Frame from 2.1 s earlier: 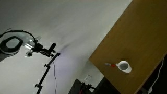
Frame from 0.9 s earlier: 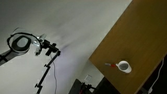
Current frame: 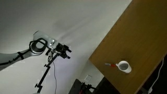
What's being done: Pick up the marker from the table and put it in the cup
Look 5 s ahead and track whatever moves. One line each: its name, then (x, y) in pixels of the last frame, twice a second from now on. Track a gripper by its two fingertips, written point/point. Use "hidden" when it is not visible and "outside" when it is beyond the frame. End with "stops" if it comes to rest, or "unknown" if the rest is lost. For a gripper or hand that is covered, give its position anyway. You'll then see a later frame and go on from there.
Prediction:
gripper: (70, 58)/(71, 52) (77, 60)/(78, 53) (78, 60)/(79, 53) (81, 61)/(84, 53) (87, 63)/(90, 55) (91, 65)/(94, 57) (95, 66)/(97, 58) (99, 68)/(102, 60) (101, 68)/(103, 61) (102, 68)/(104, 62) (104, 68)/(106, 61)

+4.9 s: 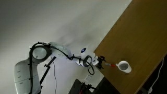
grey marker with red cap: (110, 65) (110, 65) (110, 64) (110, 64) (111, 64) (110, 62) (109, 59) (108, 56) (109, 56) (111, 58) (112, 61)
gripper: (103, 68)/(105, 61) (106, 67)/(108, 61) (108, 66)/(109, 62) (109, 64)/(109, 62) (109, 65)/(109, 64) (107, 63)/(108, 62) (107, 59)/(107, 58) (107, 57)/(108, 56) (109, 58)/(110, 56) (111, 59)/(112, 57) (113, 61)/(114, 59)

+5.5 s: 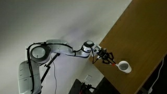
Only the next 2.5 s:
grey marker with red cap: (113, 64) (115, 64) (117, 63) (120, 64) (125, 65) (125, 67)
gripper: (115, 65)/(116, 64) (116, 67)/(118, 65) (119, 67)/(120, 65) (120, 65)/(122, 63) (119, 65)/(123, 60) (117, 62)/(123, 54)

